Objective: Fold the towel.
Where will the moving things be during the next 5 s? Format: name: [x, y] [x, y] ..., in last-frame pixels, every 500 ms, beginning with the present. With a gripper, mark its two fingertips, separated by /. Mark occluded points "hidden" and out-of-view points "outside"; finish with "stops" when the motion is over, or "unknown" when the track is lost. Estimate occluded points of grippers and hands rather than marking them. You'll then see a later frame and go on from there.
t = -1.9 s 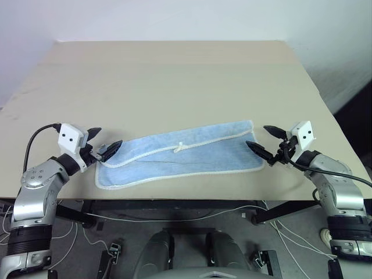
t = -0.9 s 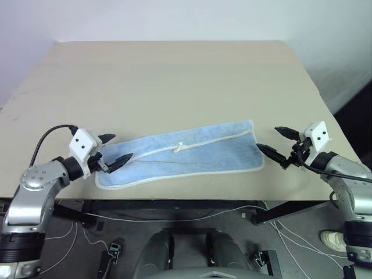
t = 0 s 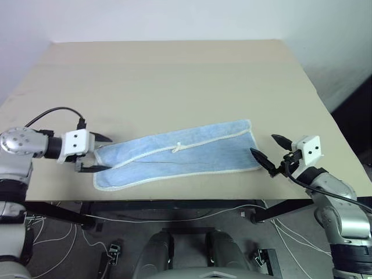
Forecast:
light blue towel: [183, 155] [183, 155] [183, 155] [183, 155] [183, 155] [183, 155] [183, 155] [183, 155] [183, 148] [186, 113] [187, 97]
left gripper: [113, 141]/[112, 167] [101, 155]/[98, 183] [108, 144]/[109, 171] [110, 144]/[109, 170] [112, 153]/[112, 163] [113, 154]/[113, 159] [117, 157]/[117, 162] [119, 159]/[119, 163] [115, 146]/[115, 150] [101, 85]/[103, 89] [94, 95]/[95, 98]
right gripper: [271, 135]/[250, 148] [252, 133]/[233, 147] [252, 134]/[233, 148] [253, 134]/[233, 148] [253, 134]/[235, 149] [254, 123]/[237, 142] [257, 112]/[245, 134] [252, 113]/[246, 132] [250, 115]/[250, 119] [276, 77]/[276, 80] [290, 86]/[290, 90]

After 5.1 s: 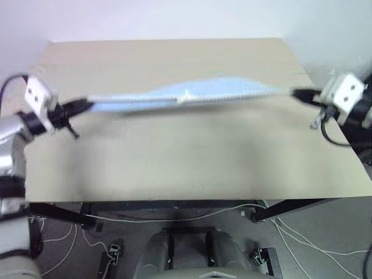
light blue towel: [187, 95] [187, 149] [183, 146] [181, 144] [182, 142] [182, 142] [182, 142] [177, 142] [176, 142] [191, 143] [210, 143]
left gripper: [92, 100]/[94, 103] [98, 164]/[99, 167] [102, 142]/[103, 145] [108, 135]/[110, 139] [106, 131]/[114, 140] [108, 131]/[120, 145] [117, 134]/[132, 155] [132, 142]/[144, 163] [137, 146]/[148, 167] [139, 146]/[150, 167] [141, 148]/[153, 168]
right gripper: [292, 91]/[292, 94] [287, 164]/[287, 167] [273, 129]/[272, 133] [261, 128]/[259, 133] [265, 128]/[261, 138] [260, 138]/[260, 145] [252, 149]/[255, 155] [249, 137]/[256, 153] [249, 135]/[252, 147] [266, 139]/[267, 143] [272, 134]/[273, 138]

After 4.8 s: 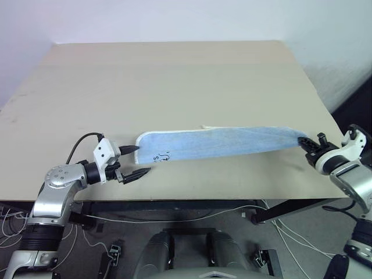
light blue towel: [216, 144] [202, 142] [198, 145] [198, 145] [198, 145] [198, 145] [204, 147] [207, 147] [196, 146] [173, 146] [172, 145]
left gripper: [140, 147]/[151, 168] [144, 149]/[155, 169] [143, 151]/[155, 170] [145, 156]/[152, 167] [146, 162]/[149, 164] [146, 158]/[147, 163] [154, 152]/[153, 159] [156, 154]/[155, 158] [140, 155]/[140, 158] [111, 144]/[111, 147] [130, 131]/[131, 133]
right gripper: [298, 138]/[299, 142] [233, 129]/[234, 132] [209, 150]/[208, 152] [210, 145]/[209, 146] [212, 139]/[211, 141] [216, 126]/[214, 128] [219, 114]/[217, 117] stops

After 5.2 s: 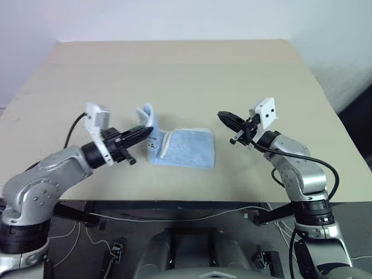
light blue towel: [178, 144] [182, 146] [182, 146] [182, 146] [182, 146] [182, 146] [182, 146] [176, 147] [173, 146] [171, 145] [233, 130]
left gripper: [152, 126]/[153, 128] [192, 151]/[194, 153] [190, 138]/[198, 145] [168, 115]/[182, 122] [170, 129]/[177, 134] [164, 134]/[166, 136] [148, 133]/[149, 134] [148, 137]/[149, 139] [150, 139]/[151, 141] [151, 139]/[152, 142] [159, 139]/[160, 141]
right gripper: [219, 112]/[217, 114] [232, 108]/[230, 110] [231, 110]/[229, 112] [223, 113]/[222, 116] [212, 128]/[210, 131] [211, 134]/[209, 136] [214, 138]/[217, 143] [196, 142]/[201, 147] [183, 143]/[188, 147] [180, 146]/[182, 148] [244, 130]/[246, 134]

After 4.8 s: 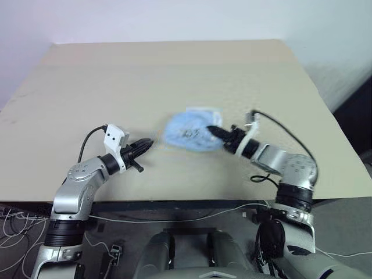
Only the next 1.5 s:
light blue towel: [194, 130] [291, 128] stops
left gripper: [152, 139]/[153, 141] [169, 138]/[170, 140] [169, 135]/[170, 137] [168, 133]/[169, 135]
right gripper: [206, 127]/[209, 130] [302, 135]/[302, 139] [308, 121]/[310, 134] [314, 108]/[317, 128]

